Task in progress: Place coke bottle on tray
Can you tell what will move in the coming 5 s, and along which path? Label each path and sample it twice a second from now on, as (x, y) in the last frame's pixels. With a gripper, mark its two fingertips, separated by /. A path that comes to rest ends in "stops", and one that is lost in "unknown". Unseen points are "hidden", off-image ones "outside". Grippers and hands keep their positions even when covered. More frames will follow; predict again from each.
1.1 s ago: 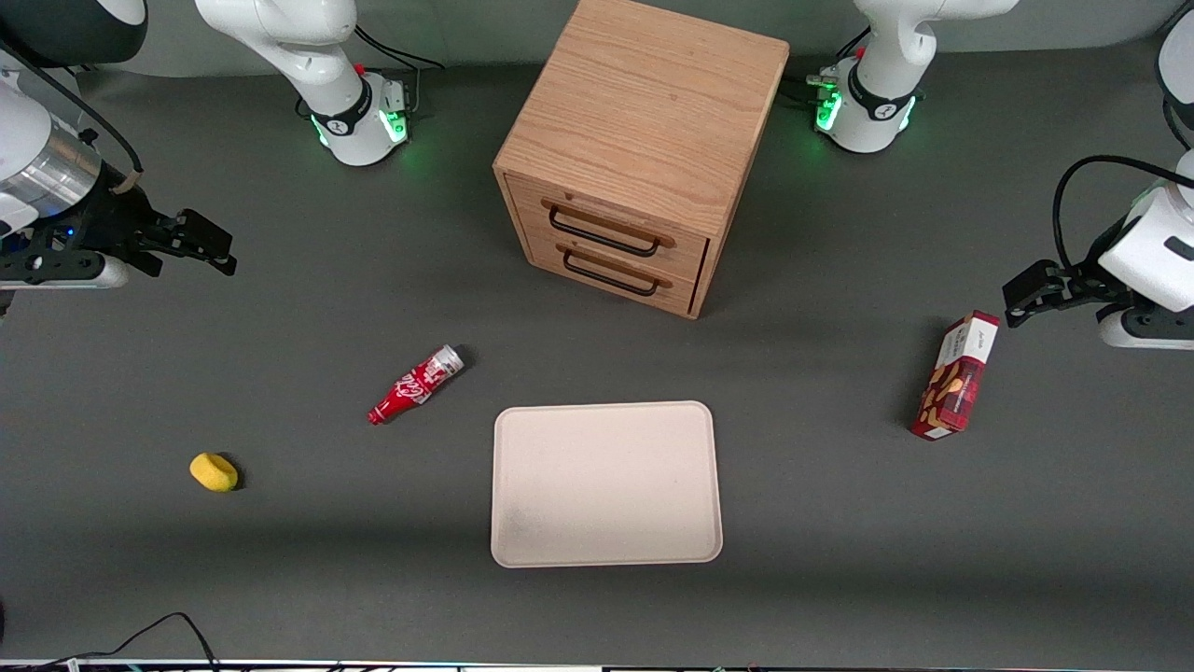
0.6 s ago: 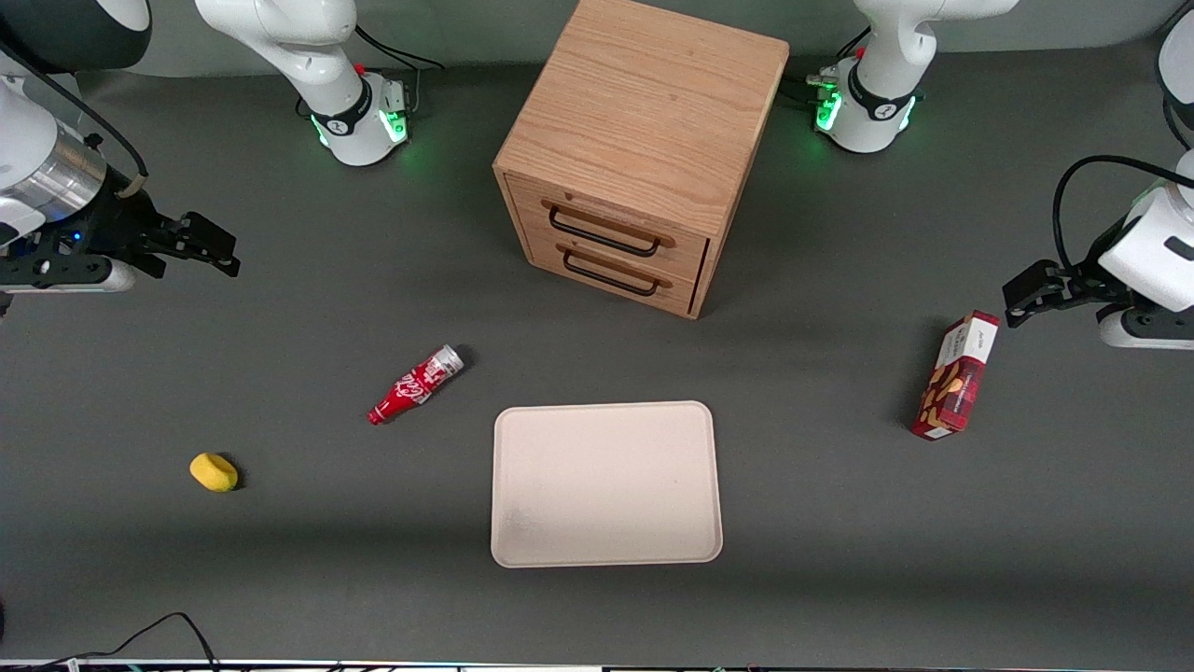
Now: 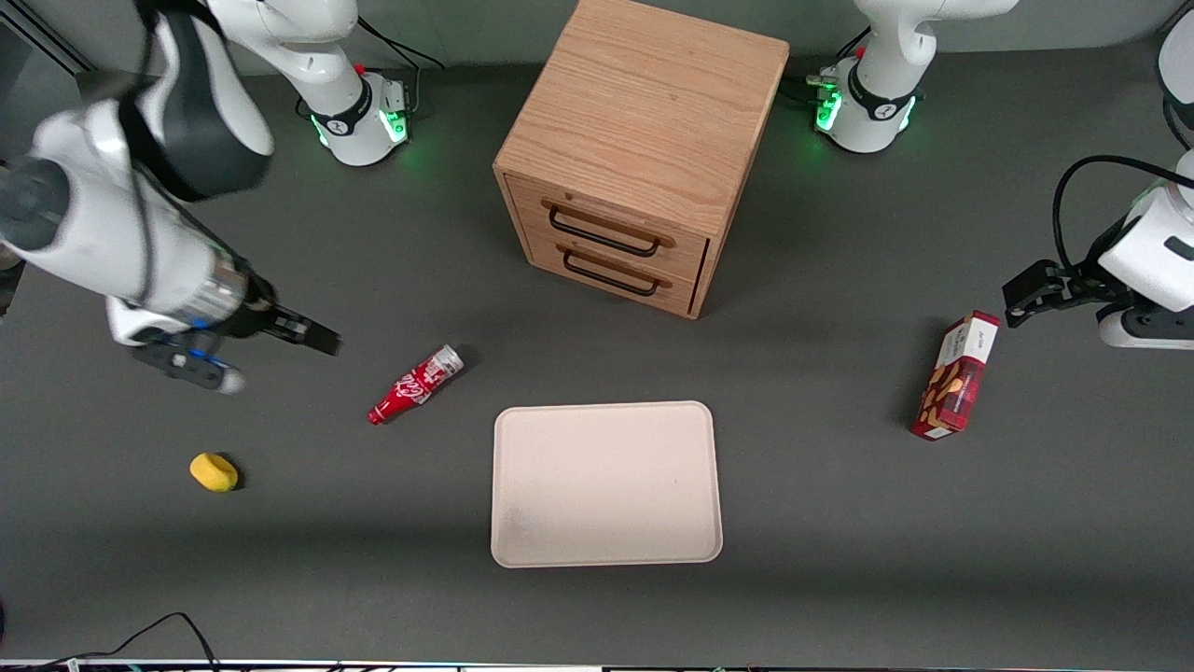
red coke bottle: (418, 383) (418, 383) (418, 383) (418, 383) (418, 386) (417, 392) (406, 415) (395, 440) (436, 460) (487, 470) (509, 466)
gripper: (284, 329)/(337, 349) (366, 355)/(407, 390) (394, 373)/(427, 408) (404, 372)/(433, 408) (412, 378)/(431, 403) (413, 382)/(429, 404) (397, 405)/(417, 426) (376, 436)/(404, 450) (433, 459)/(466, 463) (478, 467)/(508, 465) (499, 466)/(528, 463)

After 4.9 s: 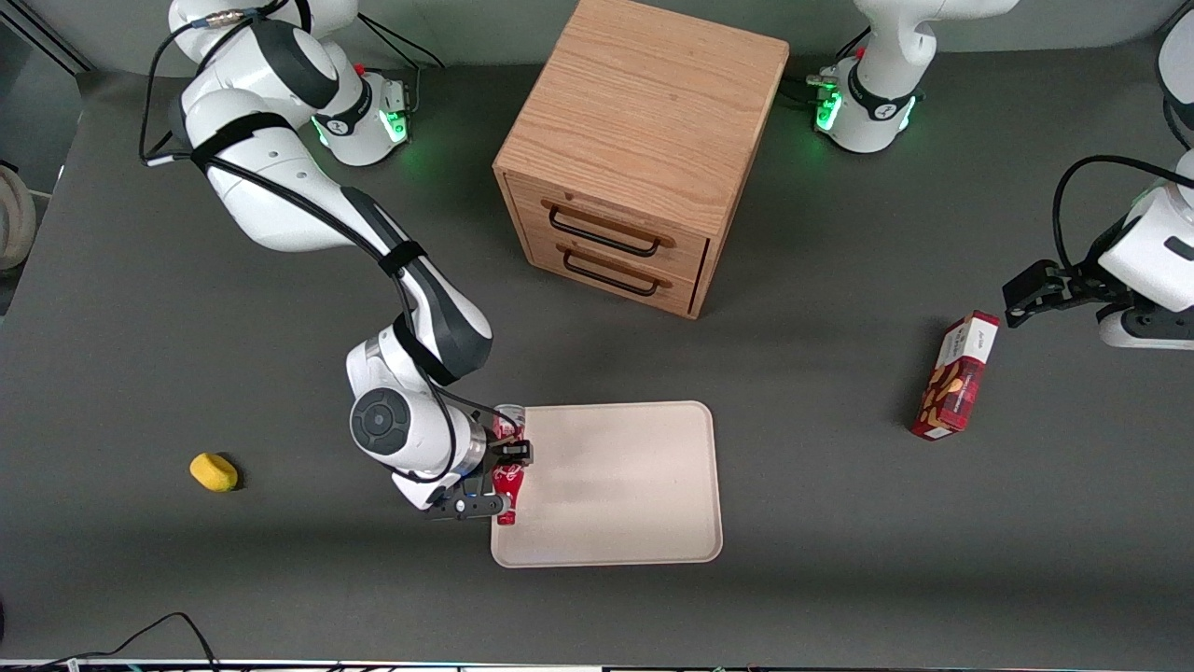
red coke bottle: (507, 465) (511, 469) (513, 472) (523, 472) (526, 472) (535, 472) (549, 472) (563, 471) (578, 470) (585, 470) (591, 470)
gripper: (496, 464)/(525, 461) (500, 468)/(528, 466) (495, 474)/(529, 472) (487, 476)/(535, 472) (490, 474)/(538, 471) (489, 480)/(538, 476) (494, 478)/(542, 473) (427, 479)/(481, 477) (294, 411)/(357, 415) (219, 345)/(287, 346) (163, 312)/(231, 312)

